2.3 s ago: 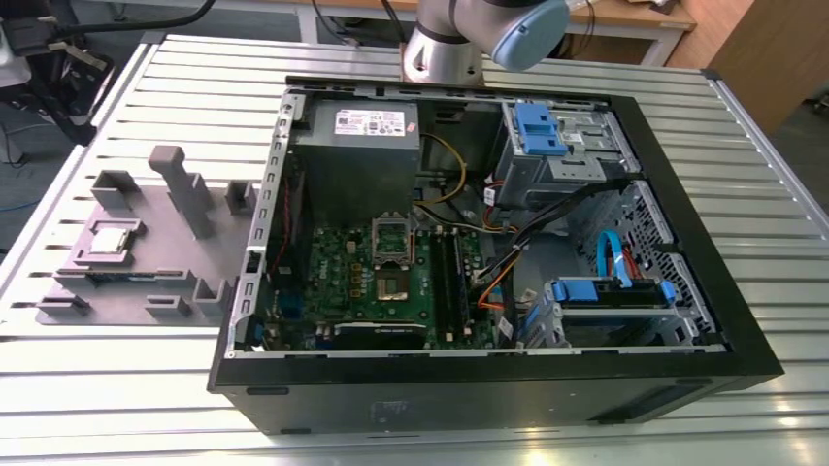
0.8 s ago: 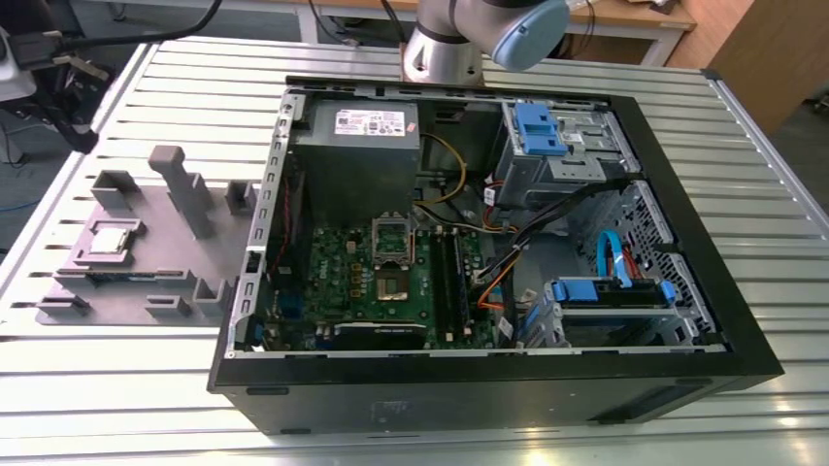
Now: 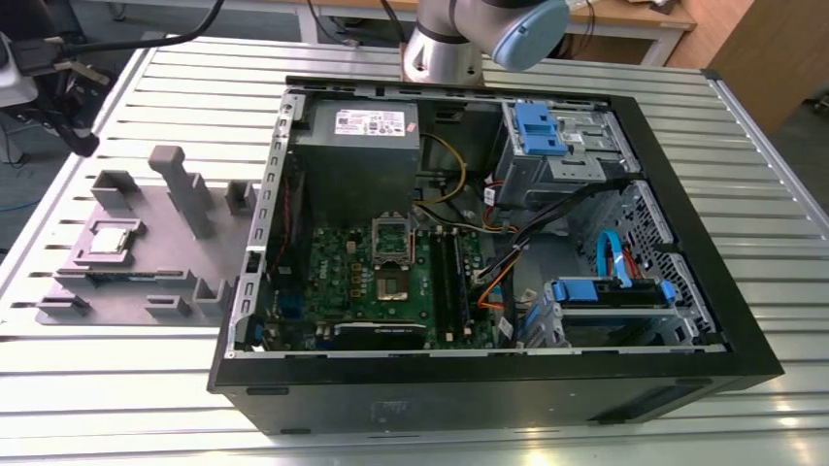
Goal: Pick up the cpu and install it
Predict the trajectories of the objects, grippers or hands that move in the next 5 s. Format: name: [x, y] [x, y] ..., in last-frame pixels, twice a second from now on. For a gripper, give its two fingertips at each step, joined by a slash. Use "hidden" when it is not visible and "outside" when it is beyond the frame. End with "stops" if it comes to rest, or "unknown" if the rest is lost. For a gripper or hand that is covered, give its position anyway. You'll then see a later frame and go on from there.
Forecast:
gripper: [94, 163]/[94, 163] [95, 166]/[94, 166] [96, 169]/[95, 169] [97, 172]/[96, 172] [98, 174]/[98, 174] [99, 176]/[98, 176] stops

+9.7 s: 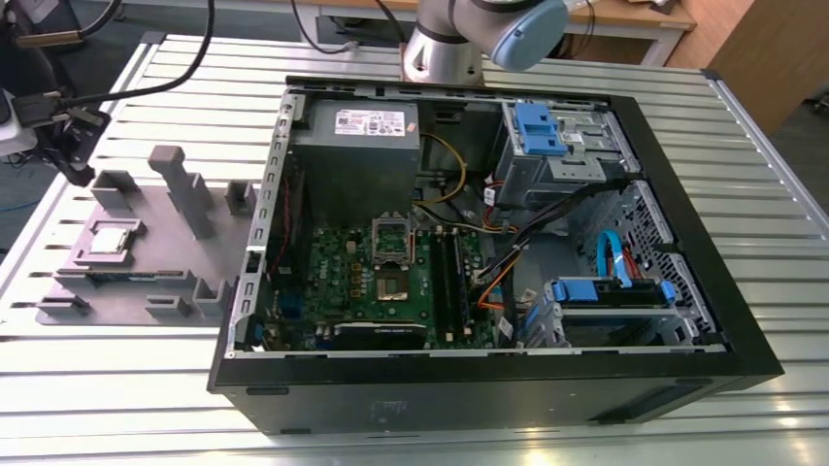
gripper: [92, 193]/[91, 193] [89, 196]/[88, 196] [90, 200]/[90, 200] [93, 206]/[92, 206] [94, 211]/[93, 211] [95, 218]/[94, 218] [97, 225]/[96, 225] [101, 230]/[100, 230] stops

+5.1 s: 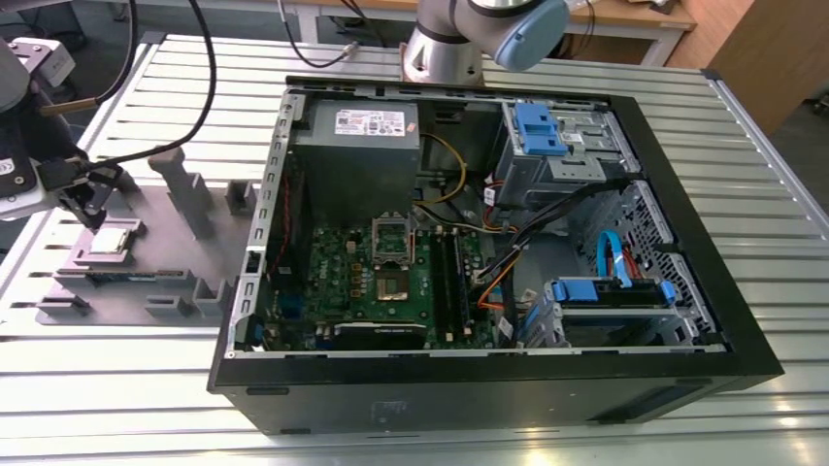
gripper: [104, 234]/[104, 234] [107, 235]/[101, 234] [115, 235]/[93, 234] [123, 234]/[83, 232] [126, 234]/[78, 231] [127, 235]/[79, 232] [131, 239]/[83, 236] [134, 243]/[87, 240] stops

